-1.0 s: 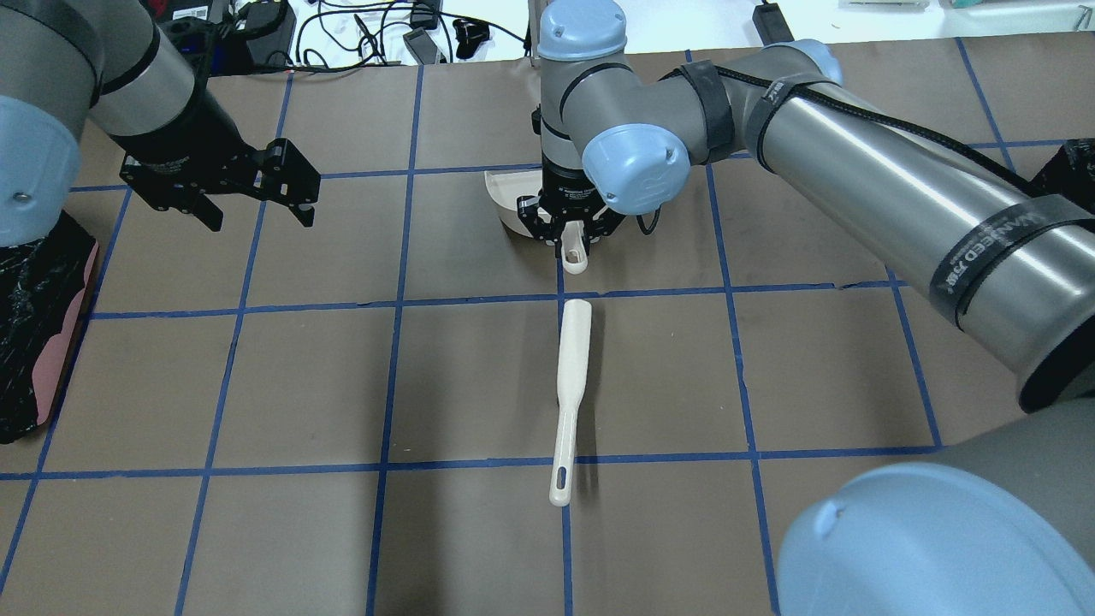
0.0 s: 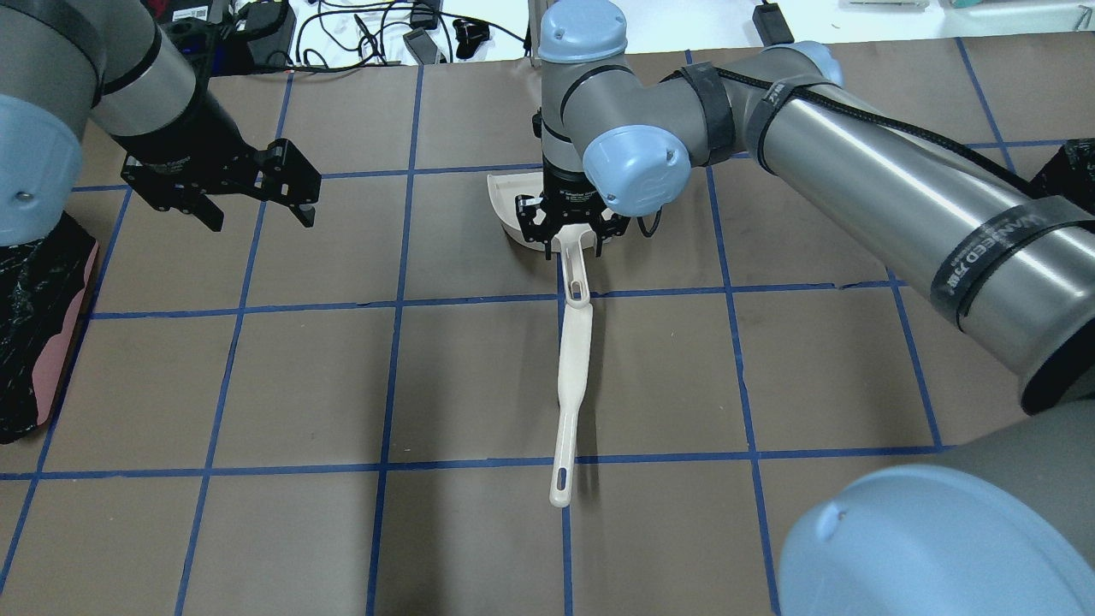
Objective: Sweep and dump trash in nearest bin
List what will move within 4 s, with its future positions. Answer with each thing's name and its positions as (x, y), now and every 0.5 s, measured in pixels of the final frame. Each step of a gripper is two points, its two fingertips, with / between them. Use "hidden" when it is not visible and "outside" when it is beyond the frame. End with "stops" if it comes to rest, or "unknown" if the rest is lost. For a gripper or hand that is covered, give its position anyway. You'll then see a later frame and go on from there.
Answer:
robot's right gripper: (548, 260)/(592, 259) (545, 249)/(597, 248) (561, 199)/(628, 199) (647, 168)/(723, 169) (722, 158)/(804, 161) (732, 166)/(815, 167) (745, 162)/(830, 164) (743, 155)/(828, 158) (744, 153)/(828, 156)

